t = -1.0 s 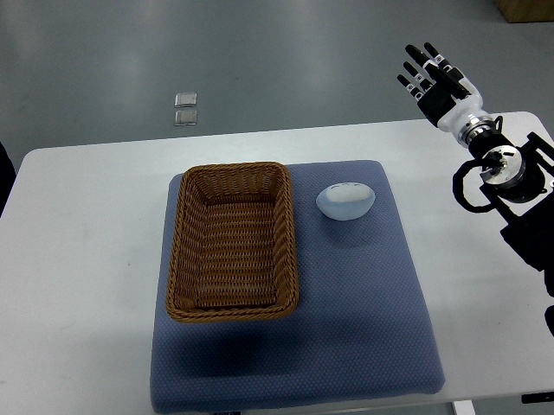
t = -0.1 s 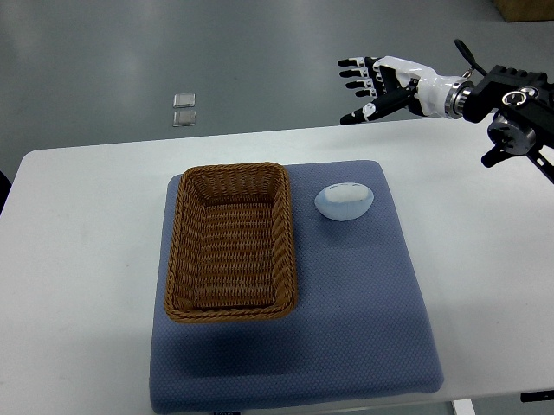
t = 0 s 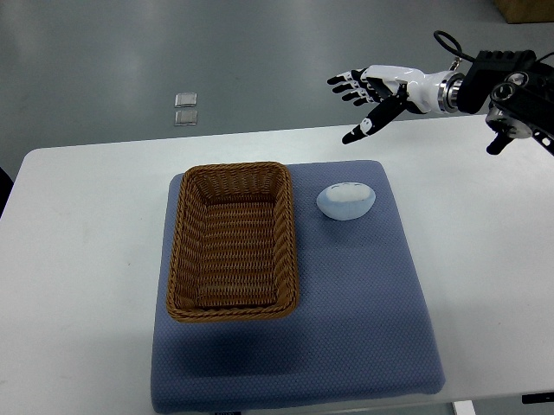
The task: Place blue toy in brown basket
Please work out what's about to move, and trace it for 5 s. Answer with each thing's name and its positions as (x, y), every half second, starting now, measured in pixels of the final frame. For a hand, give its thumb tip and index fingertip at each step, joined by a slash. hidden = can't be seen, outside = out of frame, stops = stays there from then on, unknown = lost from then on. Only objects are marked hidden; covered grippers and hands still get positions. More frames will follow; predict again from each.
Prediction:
light blue egg-shaped toy: (345, 201) (345, 201) (347, 202) (352, 203) (340, 178) (257, 190) (237, 214) (250, 221) (244, 219) stops
five-fingered robot hand: (345, 140)/(329, 81) (355, 196)/(317, 148) (349, 221)/(319, 176) (348, 213)/(333, 179) (333, 185)/(323, 153) (250, 196)/(237, 162) (229, 220)/(218, 186) (242, 231)/(232, 195) (241, 237)/(215, 193) (223, 190)/(199, 142) (272, 95)/(269, 49)

